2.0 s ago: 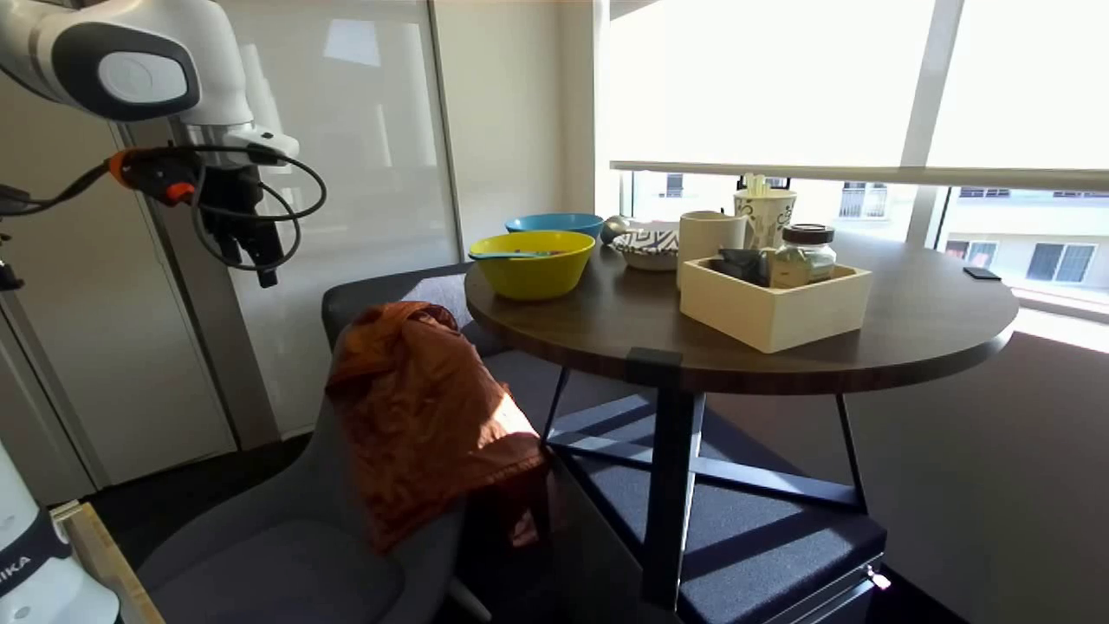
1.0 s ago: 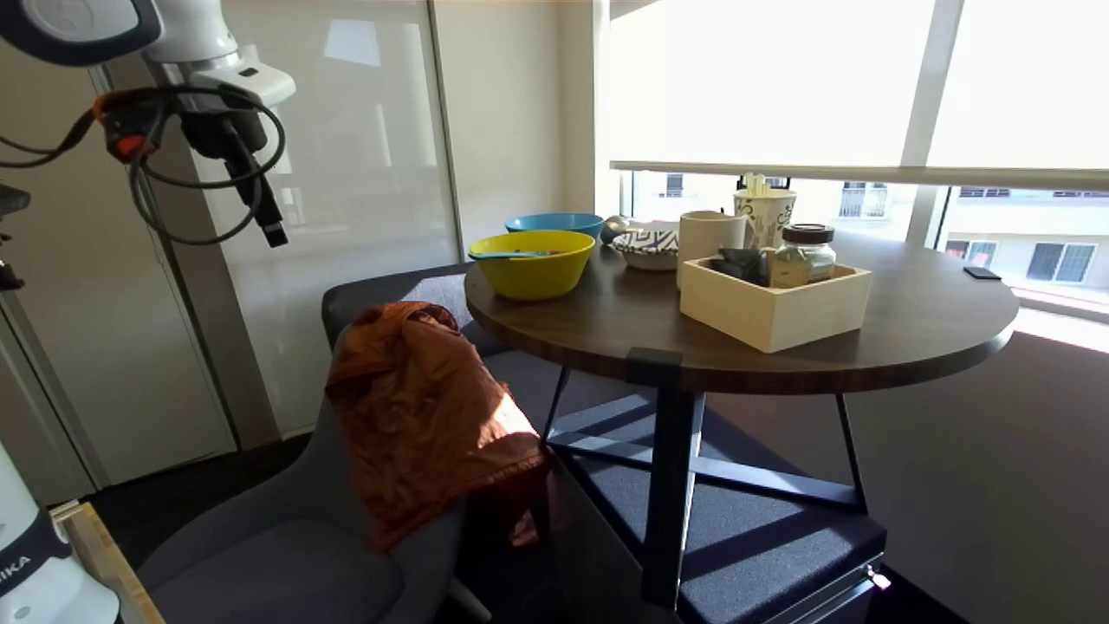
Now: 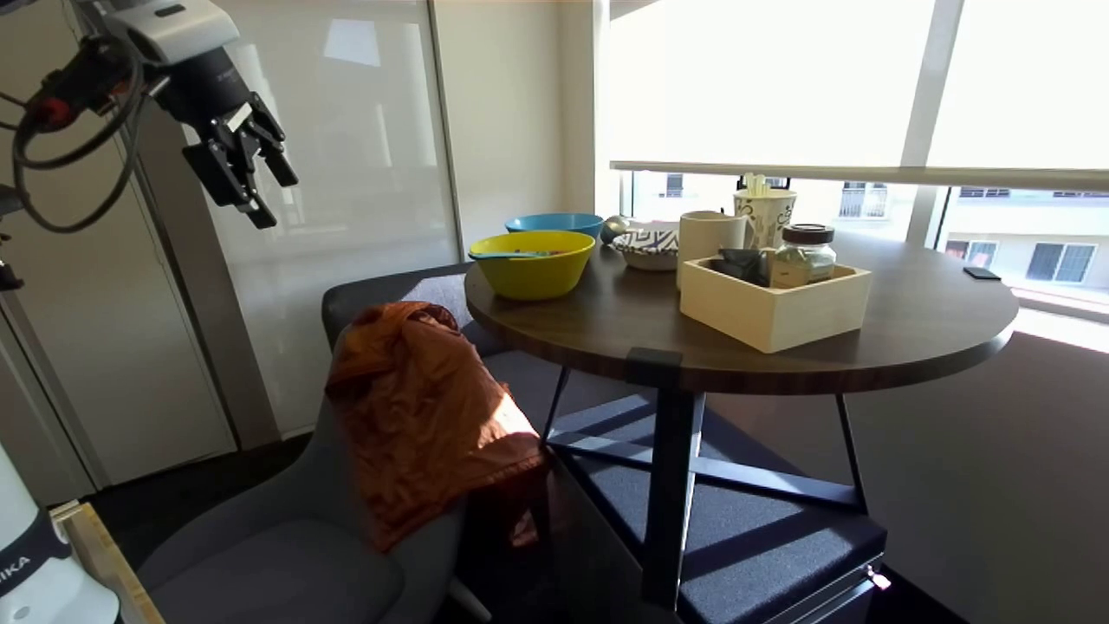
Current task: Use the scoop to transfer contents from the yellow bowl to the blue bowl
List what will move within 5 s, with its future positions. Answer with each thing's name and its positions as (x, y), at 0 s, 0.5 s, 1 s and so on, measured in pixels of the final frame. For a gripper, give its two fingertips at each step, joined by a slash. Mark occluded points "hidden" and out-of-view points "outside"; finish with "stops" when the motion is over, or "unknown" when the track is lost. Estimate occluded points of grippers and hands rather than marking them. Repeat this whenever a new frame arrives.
gripper: (270, 224)/(292, 186) (325, 228)/(360, 183) (335, 225)/(367, 179) (393, 240)/(420, 190) (437, 280)/(463, 229) (451, 278)/(477, 225) (473, 284)/(499, 226) (481, 287)/(508, 227) (485, 285)/(513, 224) (485, 271)/(513, 208) (481, 265)/(509, 202)

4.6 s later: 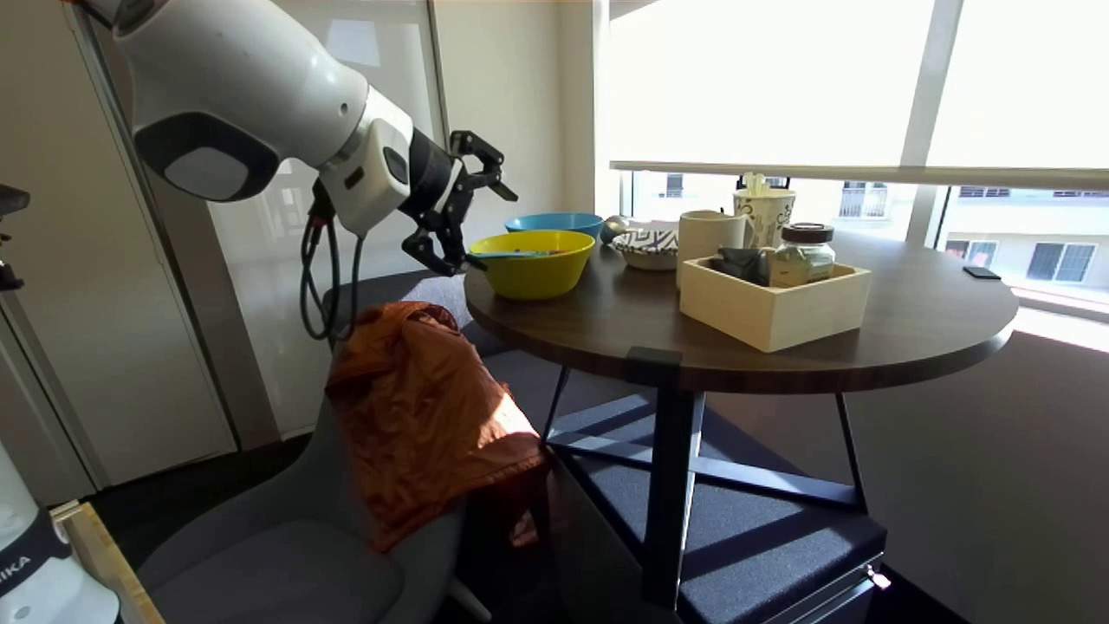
teal scoop: (522, 258) (522, 258) (522, 258) (527, 255) (532, 252) (536, 247) (539, 242) (542, 236) (528, 212) (513, 189) (518, 185)
gripper: (484, 266)/(512, 202) (480, 268)/(509, 206) (481, 274)/(508, 213) (490, 266)/(507, 221) (502, 258)/(507, 245) (499, 256)/(508, 227) (502, 250)/(506, 231) (505, 226)/(506, 220) (489, 183)/(488, 177) (472, 176)/(471, 170) (481, 162)/(480, 158)

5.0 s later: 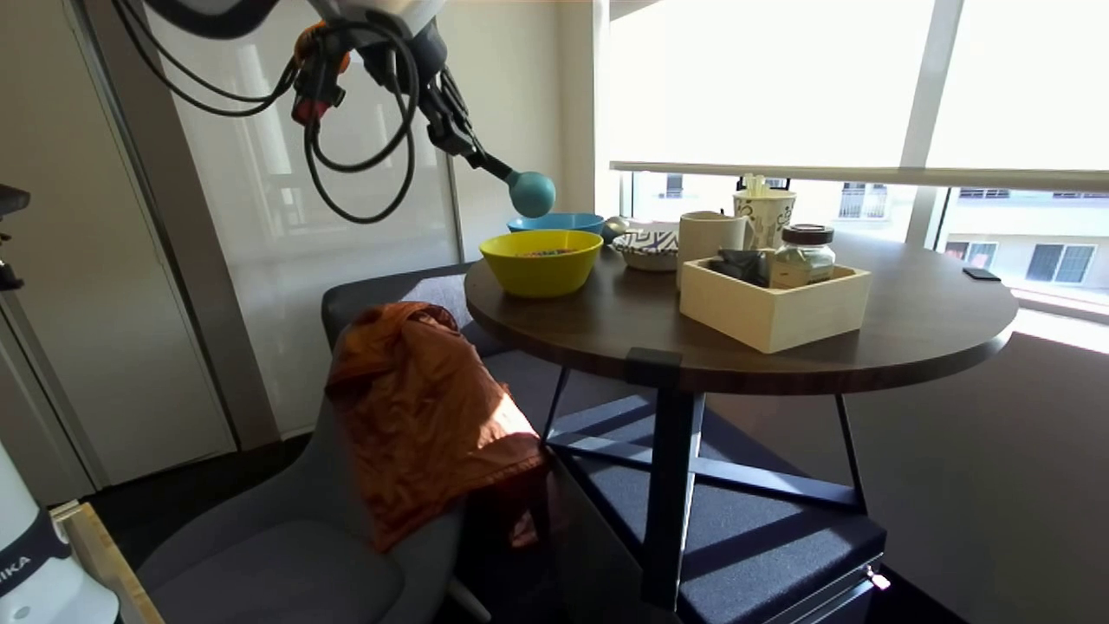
teal scoop: (518, 185) (511, 179) (502, 172) (518, 174) (526, 186) (524, 188) (522, 191) (519, 194) (515, 200) (512, 212) (519, 223)
gripper: (481, 162)/(480, 158) (483, 136)/(482, 133) (466, 144)/(465, 142) (489, 143)/(487, 142) (499, 165)/(495, 164) (510, 198)/(505, 199) (512, 158)/(507, 159) (492, 169)/(488, 169) (490, 170)/(486, 170) (492, 183)/(488, 183) (493, 198)/(489, 198)

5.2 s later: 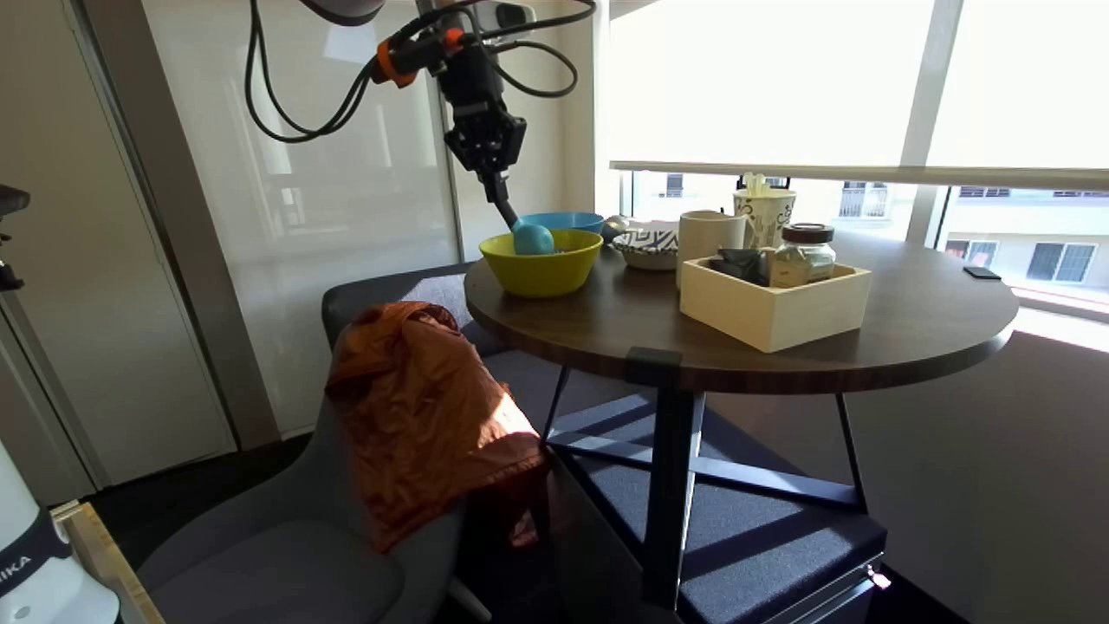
teal scoop: (523, 227) (542, 227) (549, 231) (551, 236) (543, 245) (539, 249) (533, 245) (529, 238) (532, 233) stops
gripper: (500, 200)/(496, 200) (517, 201)/(513, 201) (534, 187)/(529, 189) (525, 210)/(521, 211) (509, 240)/(505, 240) (498, 254)/(496, 251) (492, 244)/(490, 241) (488, 235)/(487, 230) (493, 229)/(493, 225) (496, 219)/(495, 214) (487, 219)/(486, 214)

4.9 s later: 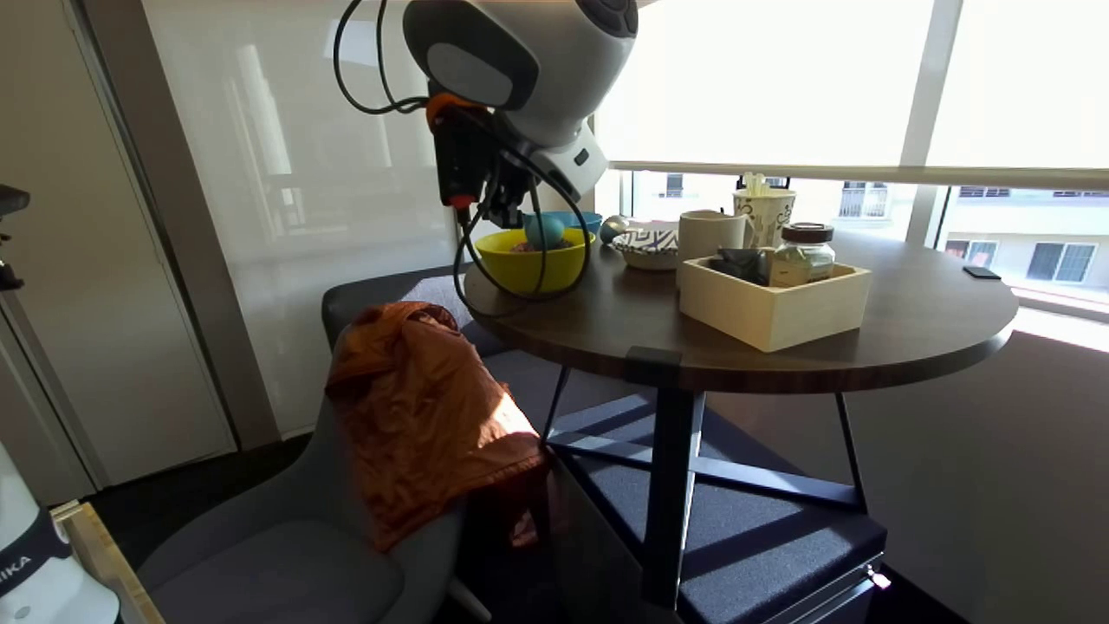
teal scoop: (534, 227) (527, 225) (530, 187) (529, 162) (540, 166) (551, 164) (548, 185) (544, 204) (555, 212) (567, 205) (571, 191)
gripper: (488, 218)/(487, 213) (478, 219)/(477, 213) (481, 188)/(479, 183) (482, 167)/(480, 162) (496, 171)/(494, 165) (507, 162)/(505, 157) (513, 185)/(512, 181) (513, 203)/(511, 199) (532, 214)/(529, 212) (545, 208)/(541, 208) (548, 188)/(543, 188)

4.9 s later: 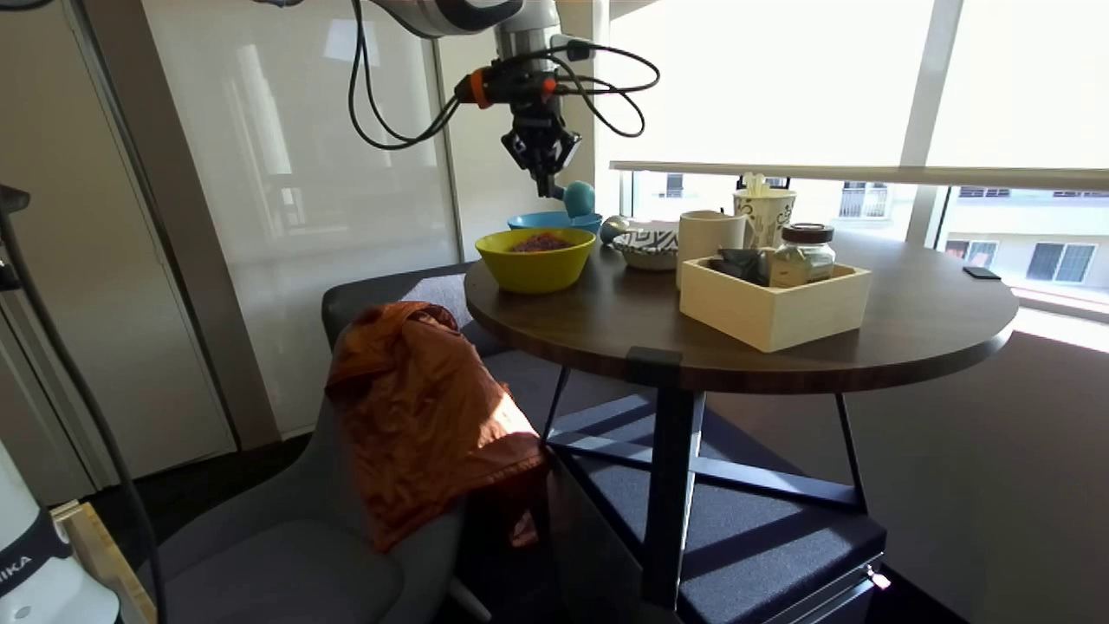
teal scoop: (570, 198) (572, 173) (576, 163) (564, 161) (546, 152) (535, 159) (509, 178) (506, 201) (513, 225) (519, 237) (518, 250)
gripper: (549, 195)/(545, 195) (552, 171)/(547, 171) (560, 162)/(555, 163) (545, 162)/(541, 163) (525, 152)/(520, 151) (506, 157)/(501, 154) (482, 170)/(478, 166) (479, 190)/(476, 185) (487, 214)/(484, 209) (493, 225)/(491, 220) (496, 242)/(489, 226)

